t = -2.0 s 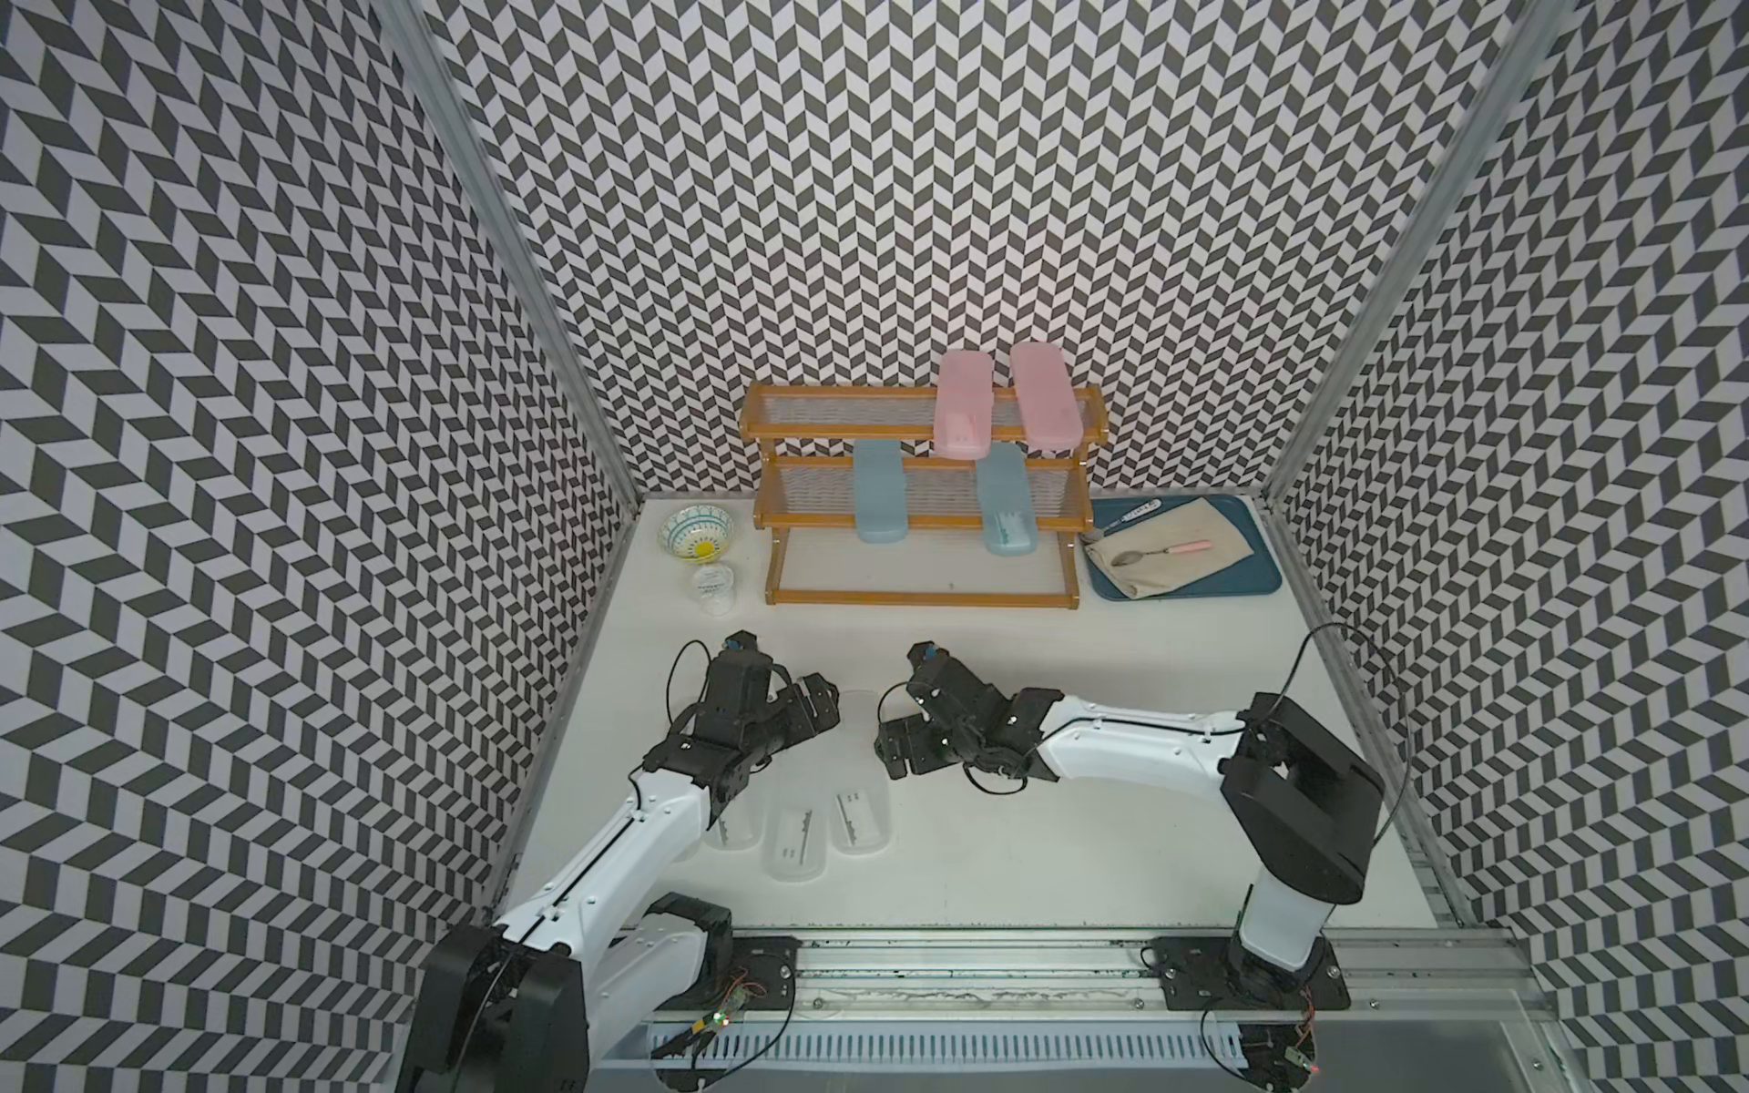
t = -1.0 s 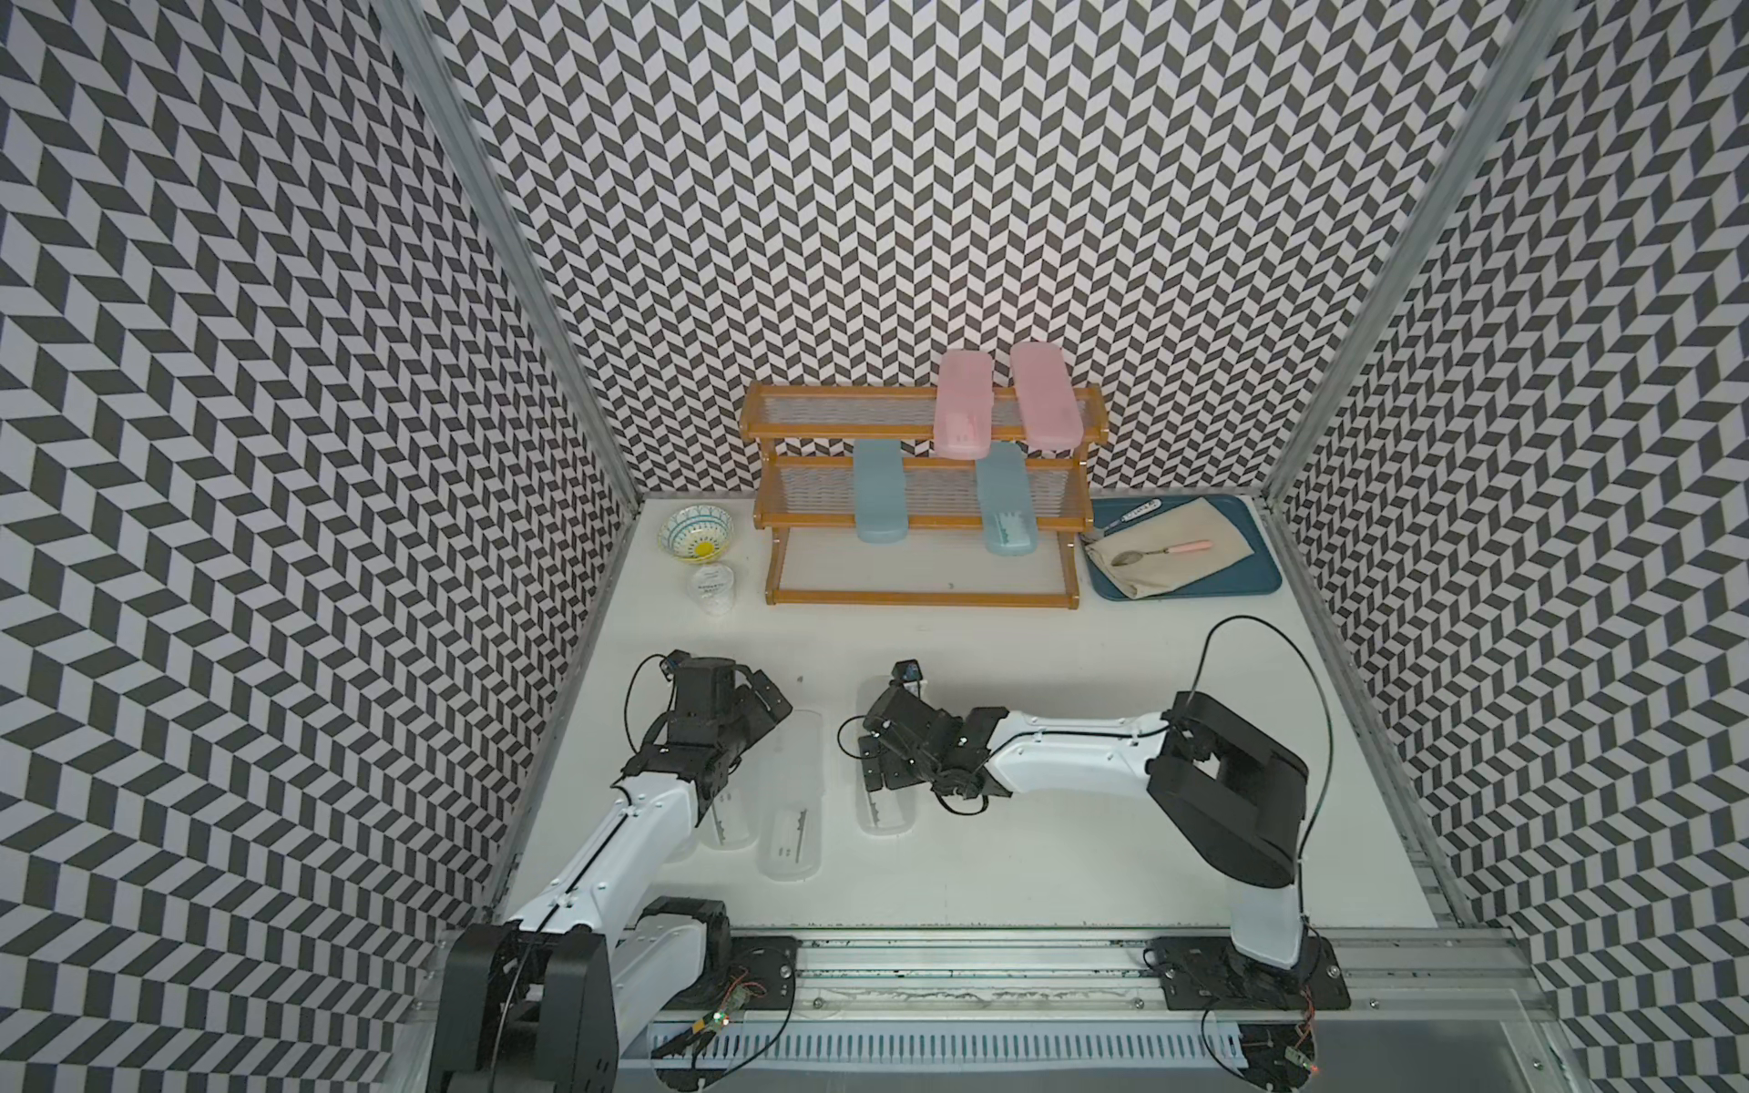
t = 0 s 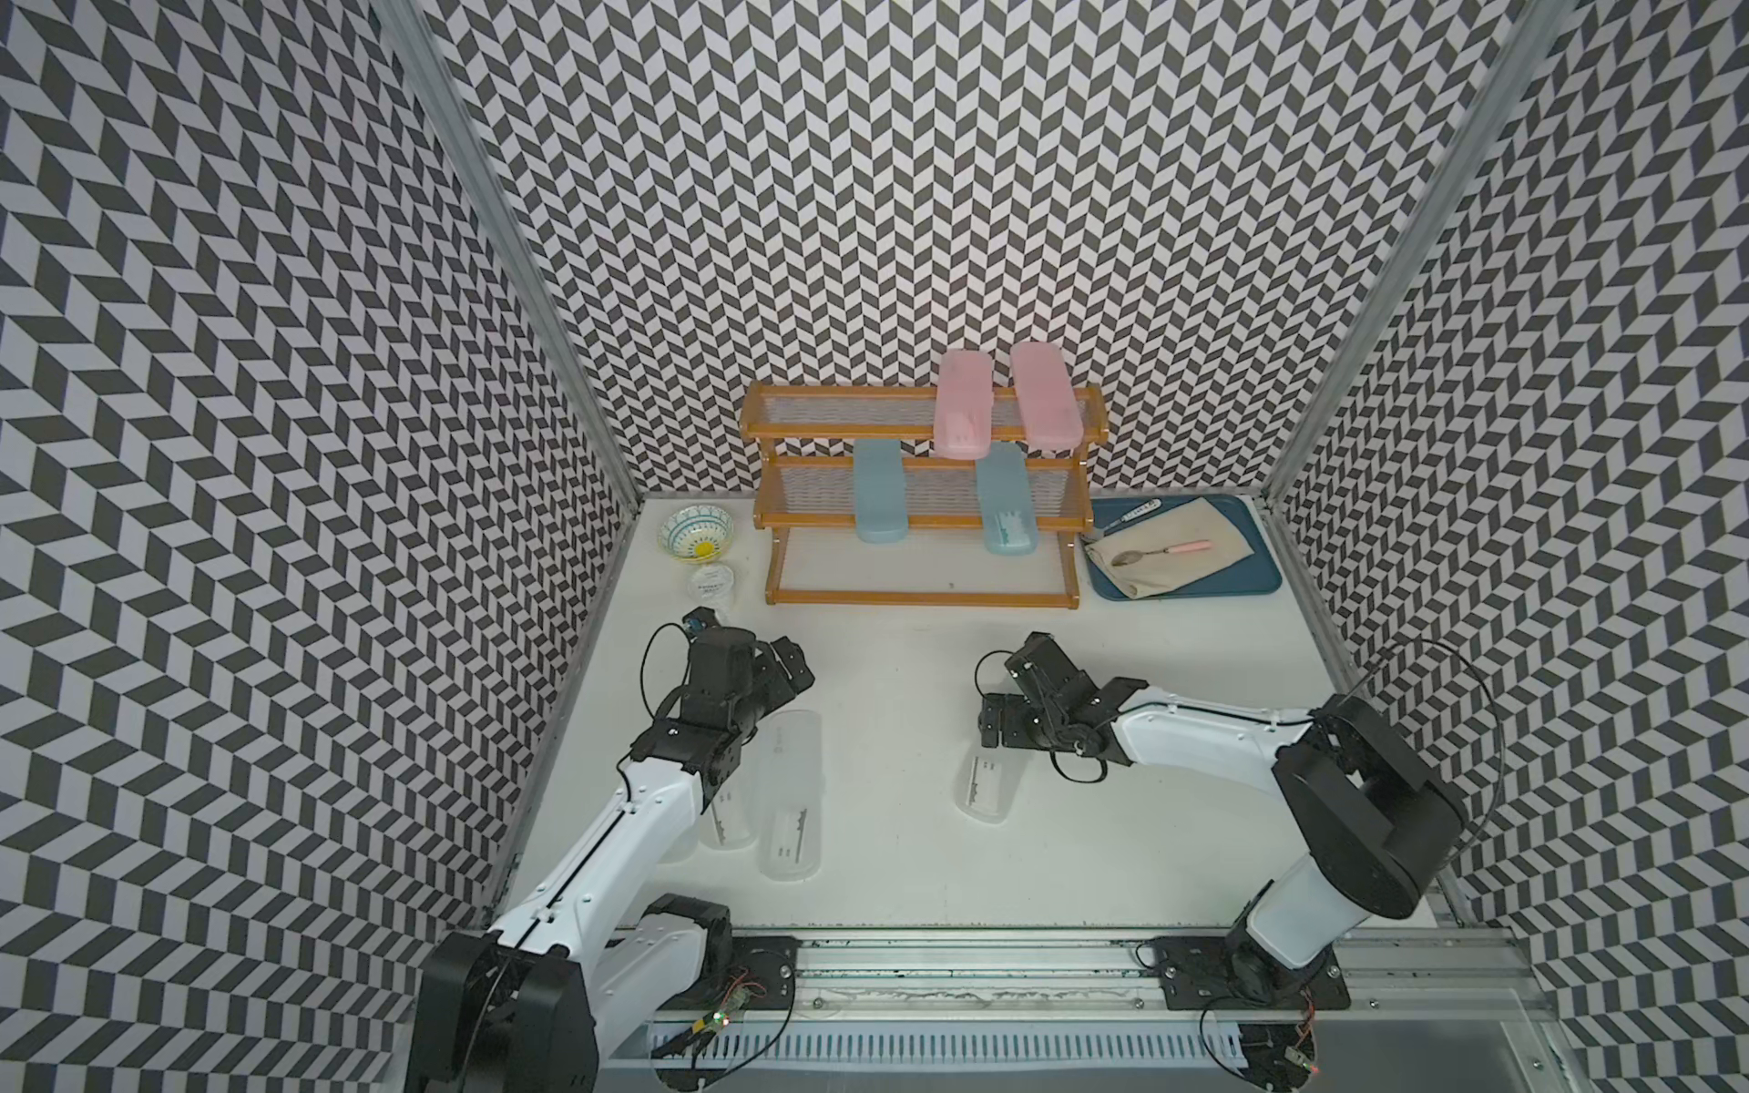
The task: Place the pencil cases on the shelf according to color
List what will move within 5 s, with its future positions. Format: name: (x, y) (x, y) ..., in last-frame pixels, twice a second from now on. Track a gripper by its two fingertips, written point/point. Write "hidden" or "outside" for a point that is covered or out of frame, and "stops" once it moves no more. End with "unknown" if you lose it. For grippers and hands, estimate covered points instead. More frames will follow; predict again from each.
robot's left gripper: (741, 686)/(799, 650) (746, 683)/(804, 651) (765, 677)/(823, 650) (775, 675)/(834, 649) stops
robot's right gripper: (981, 721)/(1043, 726) (931, 705)/(994, 700) (955, 773)/(1022, 760) (982, 795)/(1051, 783) (1011, 824)/(1079, 811) (1007, 823)/(1074, 805) (1012, 814)/(1061, 803) (1031, 805)/(1082, 798) (1001, 813)/(1064, 796) (1011, 810)/(1079, 790) (1008, 830)/(1073, 807)

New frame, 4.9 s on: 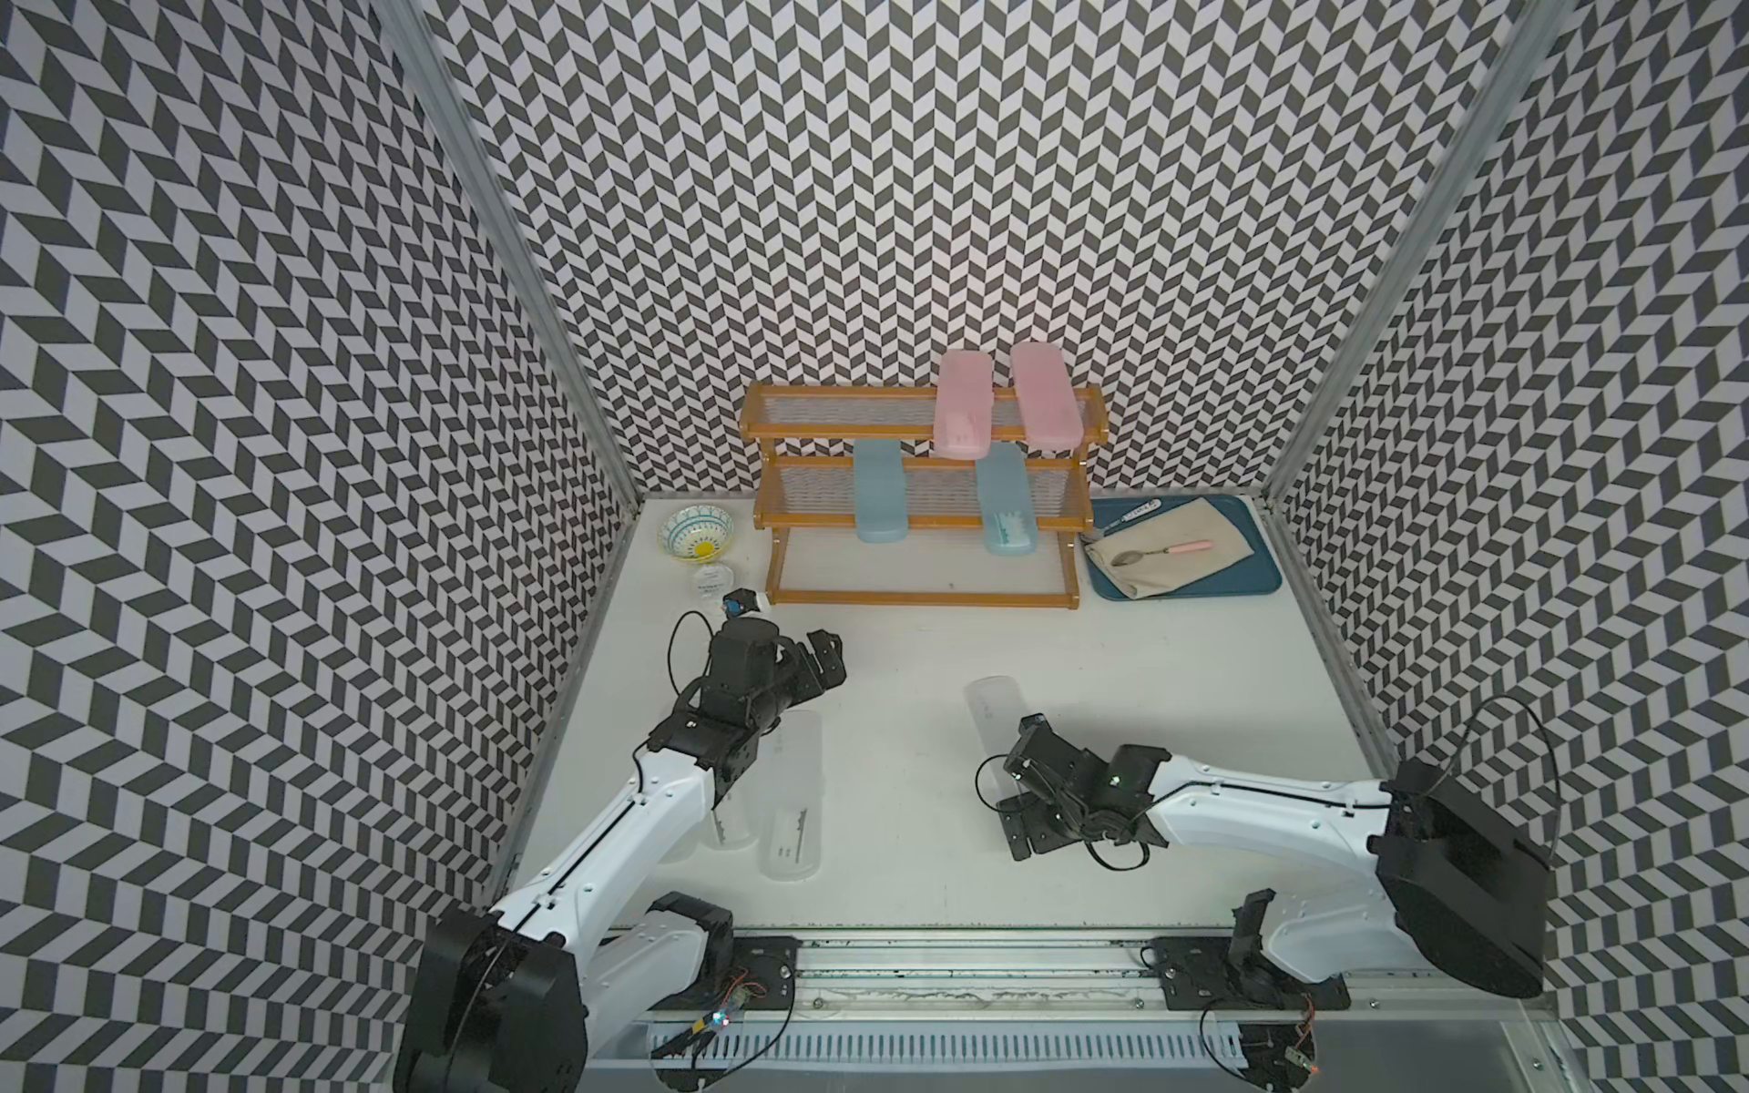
clear pencil case: (1011, 746) (1011, 744) (1025, 705) (1000, 631) (996, 594) (993, 579) (997, 597) (999, 609) (992, 598) (986, 587) (981, 579)
robot's left gripper: (779, 665)/(839, 640) (779, 665)/(839, 640) (803, 649)/(865, 633) (804, 646)/(867, 632) (806, 650)/(869, 637) (810, 660)/(873, 645) (797, 666)/(860, 648) (786, 686)/(849, 665) (781, 710)/(844, 690) (782, 720)/(845, 699) (778, 754)/(840, 727)
robot's right gripper: (1007, 829)/(1073, 806) (1012, 819)/(1065, 801) (1023, 786)/(1075, 777) (990, 704)/(1040, 700) (977, 650)/(1024, 649) (968, 632)/(1027, 632) (990, 652)/(1049, 652) (994, 680)/(1022, 679) (977, 638)/(1003, 638) (978, 630)/(1006, 631) (988, 651)/(1042, 651)

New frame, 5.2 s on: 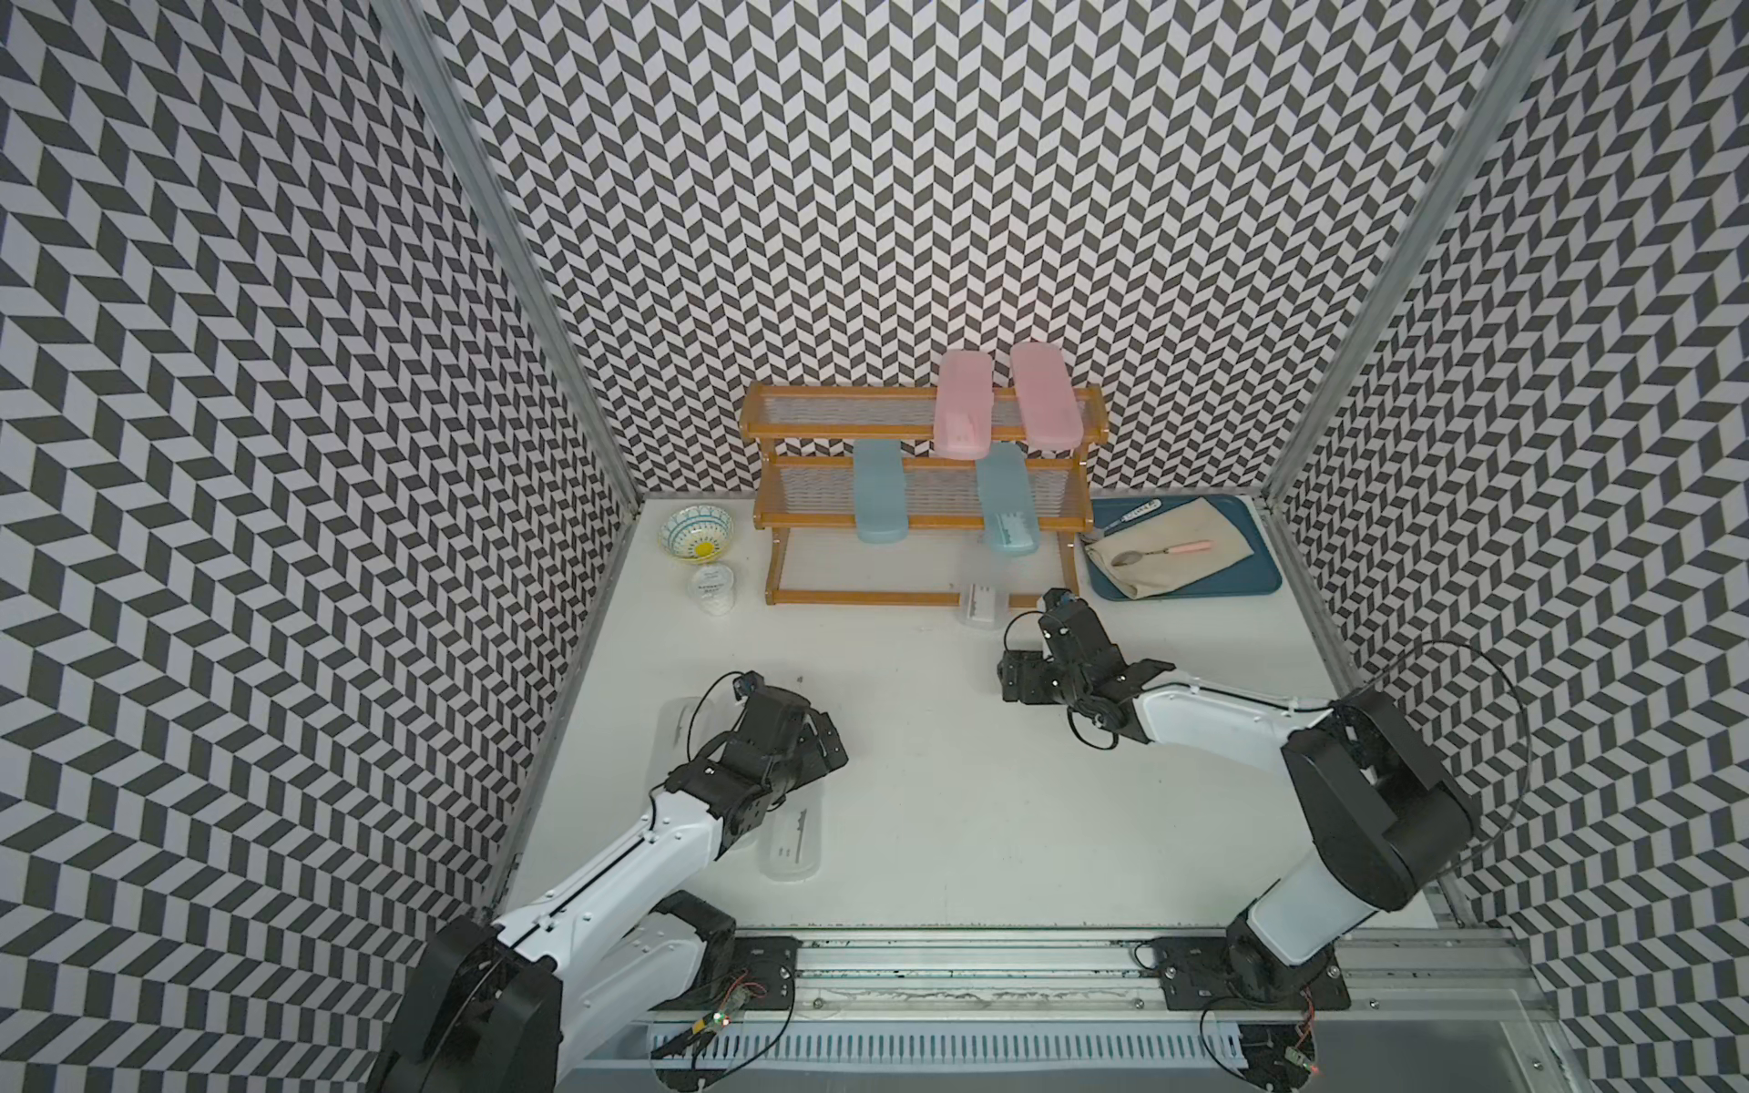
clear pencil case: (792, 792) (792, 792) (792, 792) (797, 792) (858, 778) (912, 754) (909, 751) (907, 749) (914, 745) (935, 713) (944, 616)
robot's left gripper: (773, 764)/(836, 735) (791, 761)/(853, 734) (789, 758)/(856, 734) (764, 799)/(832, 771) (841, 777)/(908, 757) (836, 712)/(900, 688) (769, 694)/(831, 663) (735, 682)/(798, 648) (729, 675)/(792, 641) (735, 660)/(798, 630) (742, 647)/(806, 621)
robot's right gripper: (999, 668)/(1054, 668) (1018, 704)/(1075, 701) (1017, 698)/(1075, 696) (1017, 704)/(1074, 701) (1019, 705)/(1077, 702) (995, 726)/(1051, 716) (918, 795)/(977, 769) (895, 827)/(958, 796) (905, 814)/(952, 794) (935, 773)/(986, 758) (919, 676)/(967, 669)

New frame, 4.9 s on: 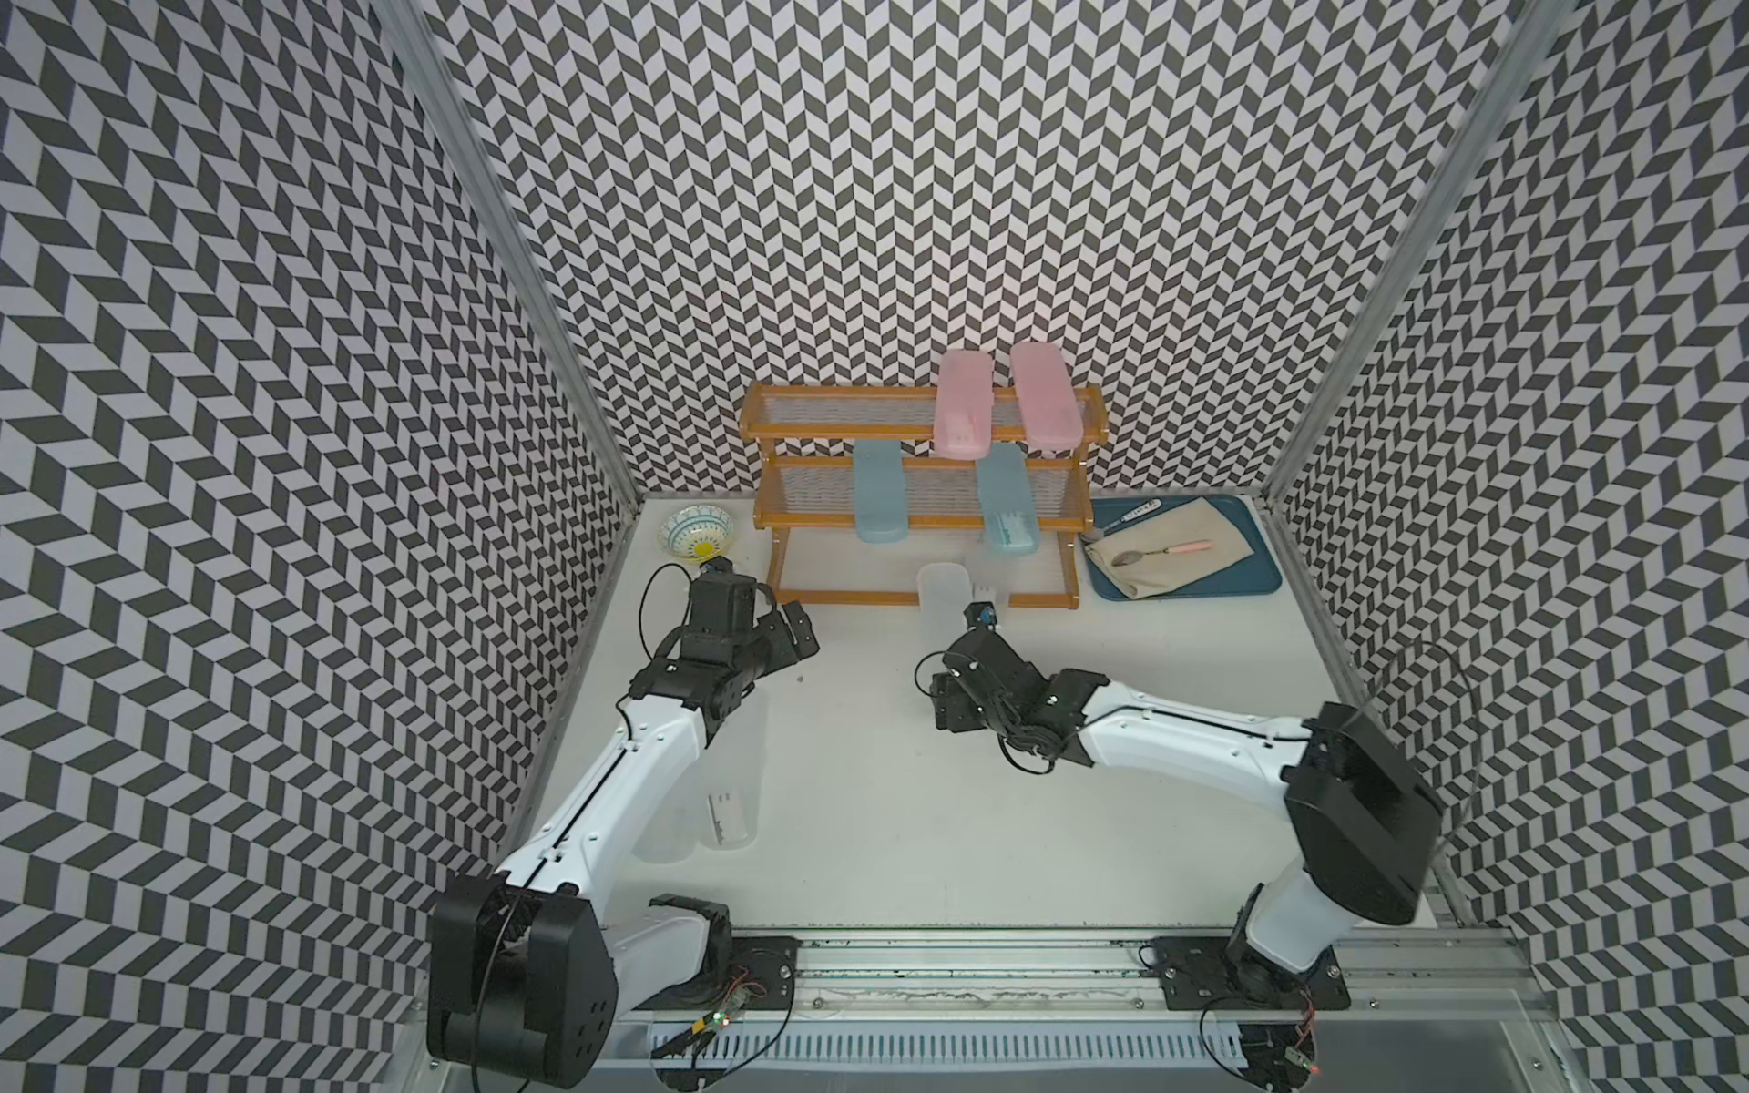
clear pencil case: (948, 626) (929, 579) stops
robot's left gripper: (743, 647)/(806, 621) (748, 646)/(811, 621) (754, 647)/(816, 622) (756, 647)/(818, 624) (754, 647)/(817, 625) (754, 649)/(817, 626) (746, 652)/(808, 627) (742, 658)/(801, 628) (731, 742)/(785, 698) (734, 748)/(787, 703) (745, 750)/(803, 706)
robot's right gripper: (935, 689)/(985, 682) (914, 639)/(960, 637) (907, 614)/(951, 615) (903, 607)/(956, 610) (908, 598)/(958, 601) (928, 647)/(952, 646) (920, 626)/(942, 626) (924, 642)/(964, 642) (945, 679)/(994, 675) (962, 705)/(1014, 698) (960, 703)/(1012, 693)

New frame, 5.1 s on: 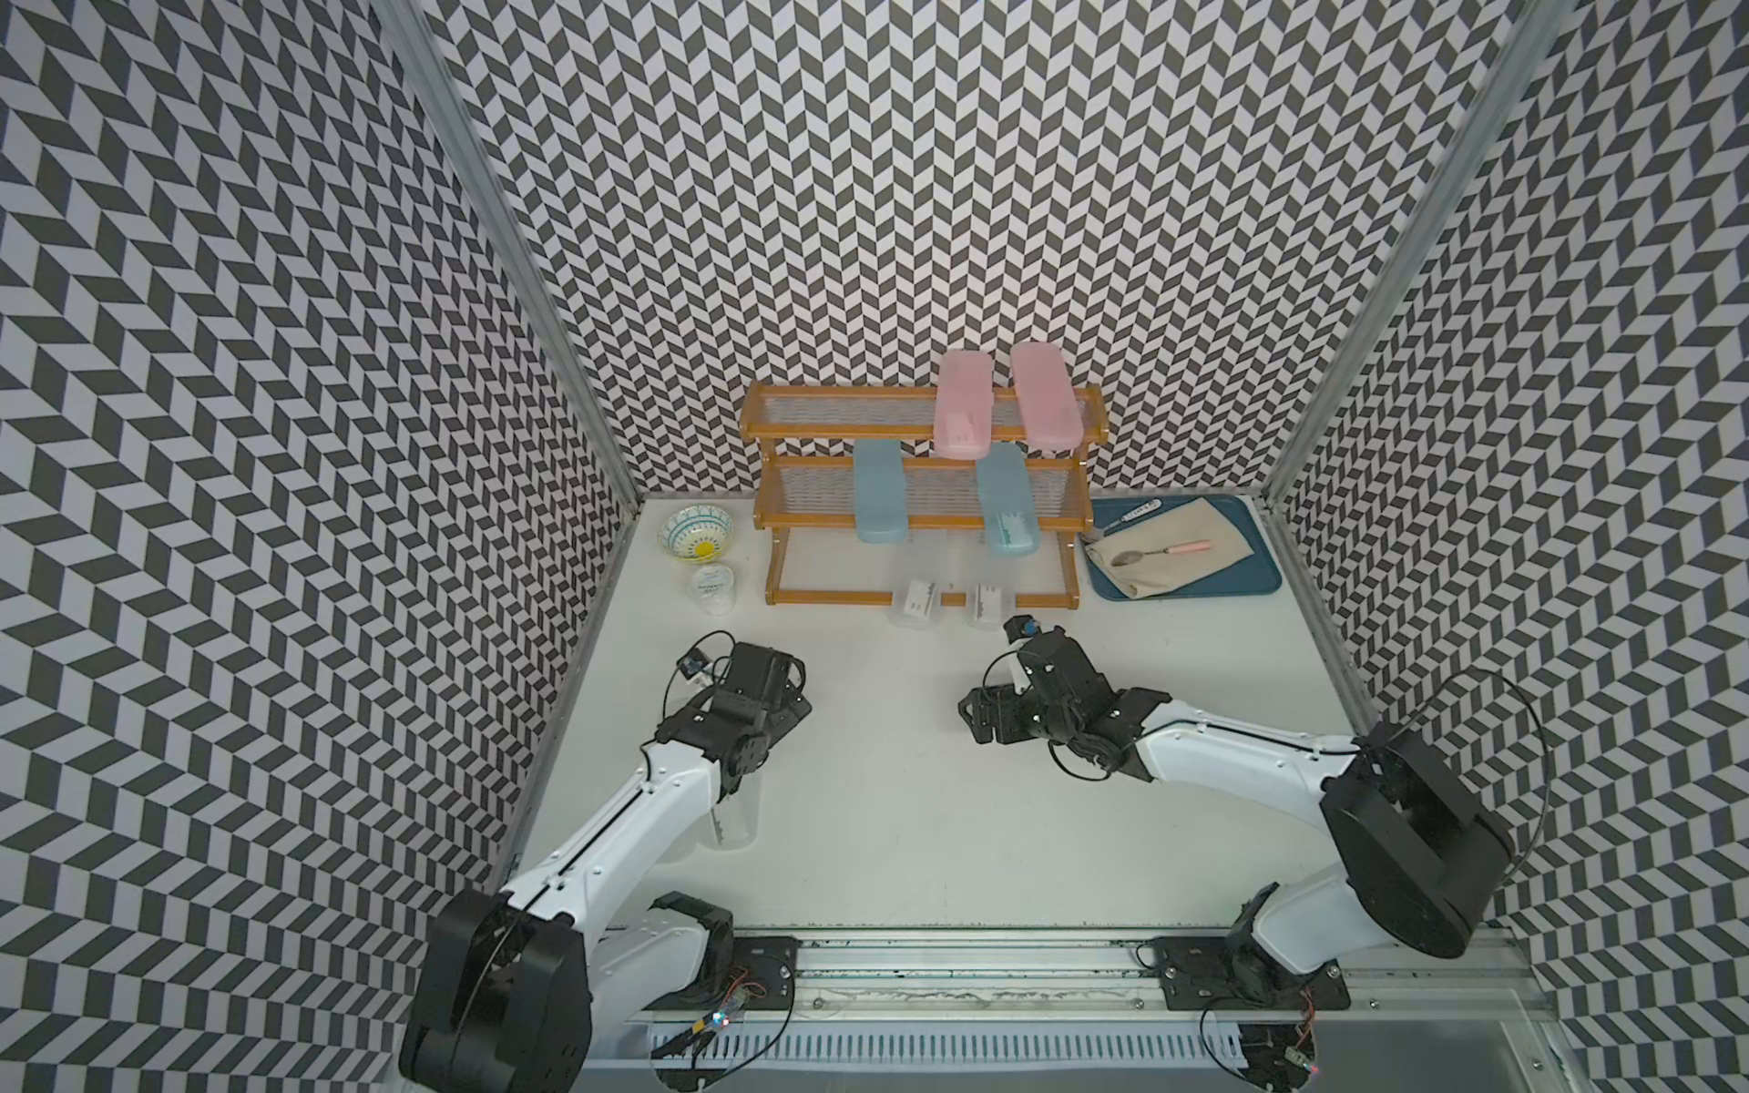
clear pencil case: (735, 768) (781, 760) (826, 752) (874, 737) (894, 730) stops
frosted clear pencil case: (675, 779) (675, 779) (675, 779) (675, 779) (675, 779) (674, 779) (680, 777) (721, 766) (762, 760) stops
robot's left gripper: (728, 746)/(783, 698) (707, 779)/(761, 727) (767, 763)/(825, 723) (865, 722)/(925, 697) (710, 730)/(763, 678) (645, 781)/(682, 714) (635, 791)/(670, 725) (695, 758)/(740, 703) (732, 743)/(780, 694) stops
robot's right gripper: (960, 708)/(1011, 698) (955, 712)/(1004, 700) (957, 708)/(1007, 696) (993, 690)/(1049, 682) (943, 710)/(995, 695) (876, 723)/(925, 700) (872, 723)/(922, 700) (891, 722)/(944, 699) (904, 717)/(963, 701) (876, 758)/(938, 735) (876, 761)/(940, 738)

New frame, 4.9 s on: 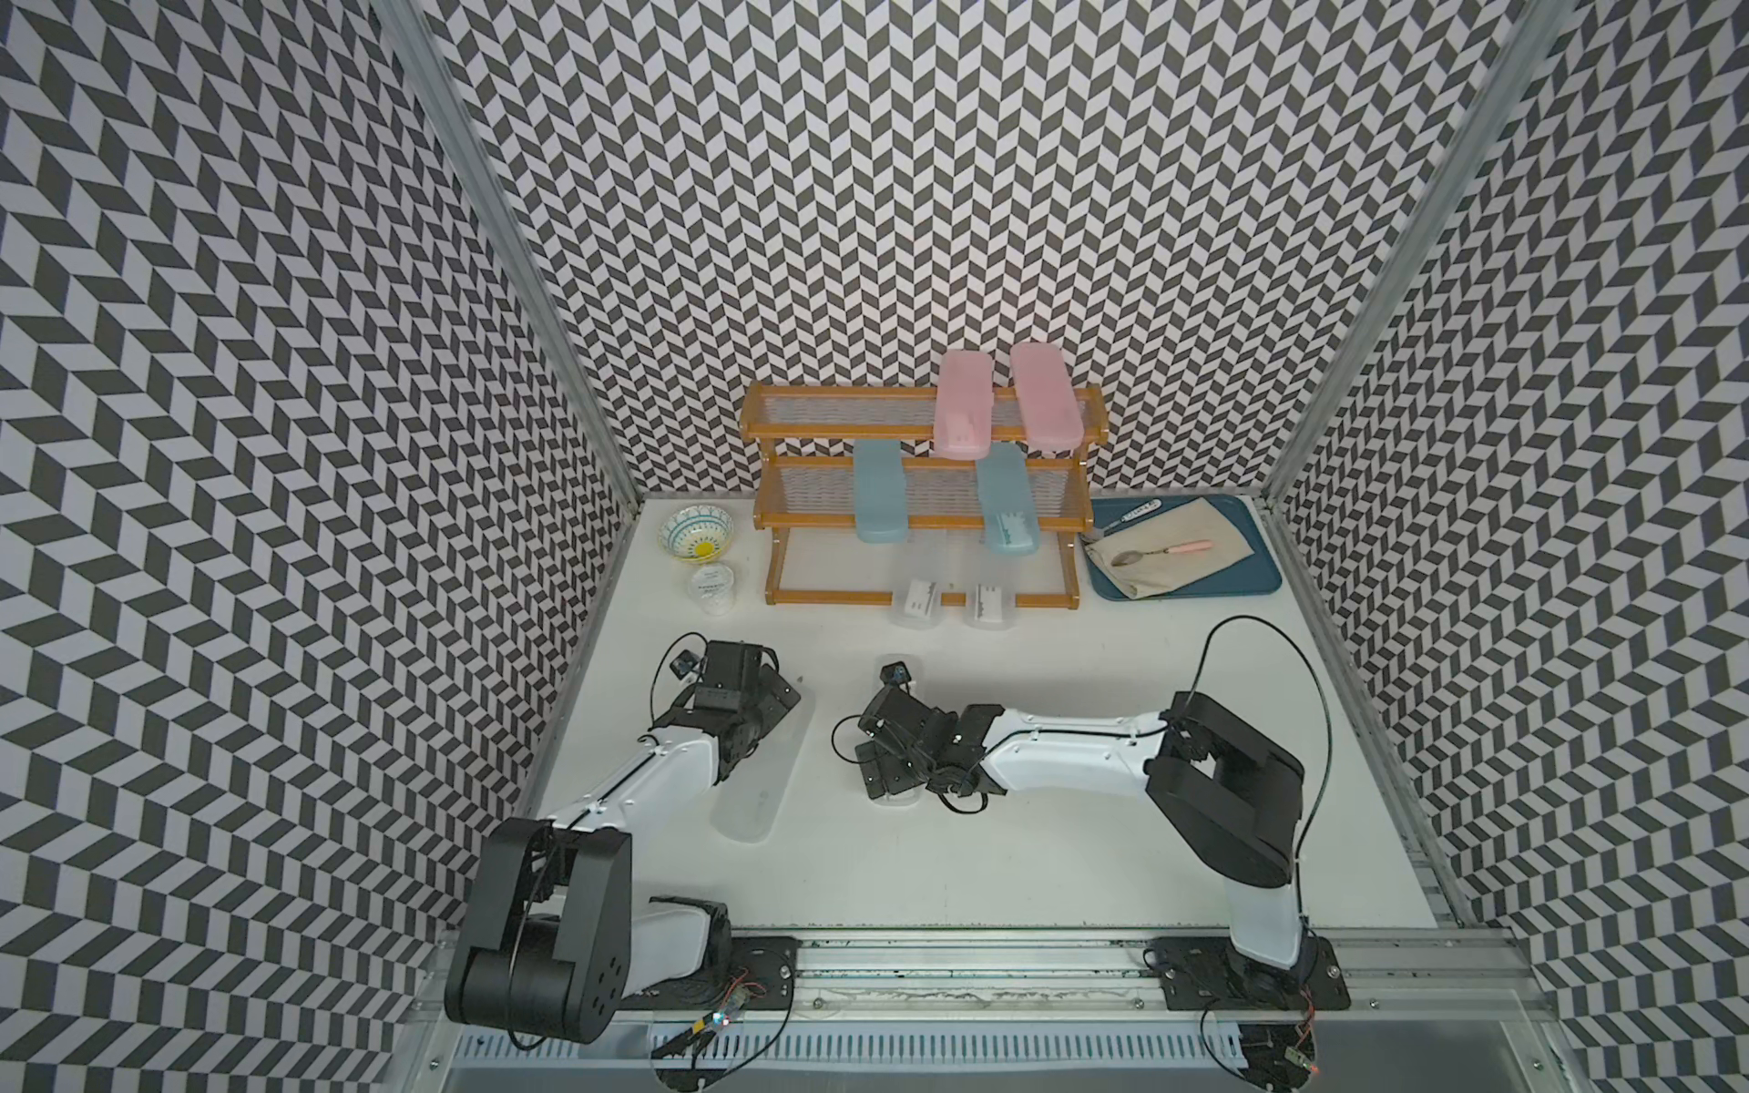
clear pencil case: (894, 730) (944, 714) (963, 707) (960, 706) (957, 705) (953, 705) stops
robot's right gripper: (869, 761)/(932, 737) (974, 763)/(1038, 745) (986, 755)/(1045, 726) (979, 769)/(1034, 735) (968, 767)/(1017, 740) (999, 731)/(1038, 718) (977, 723)/(1037, 697) (976, 751)/(1032, 719) (961, 758)/(1017, 724) (951, 778)/(1008, 745) (957, 784)/(1016, 753)

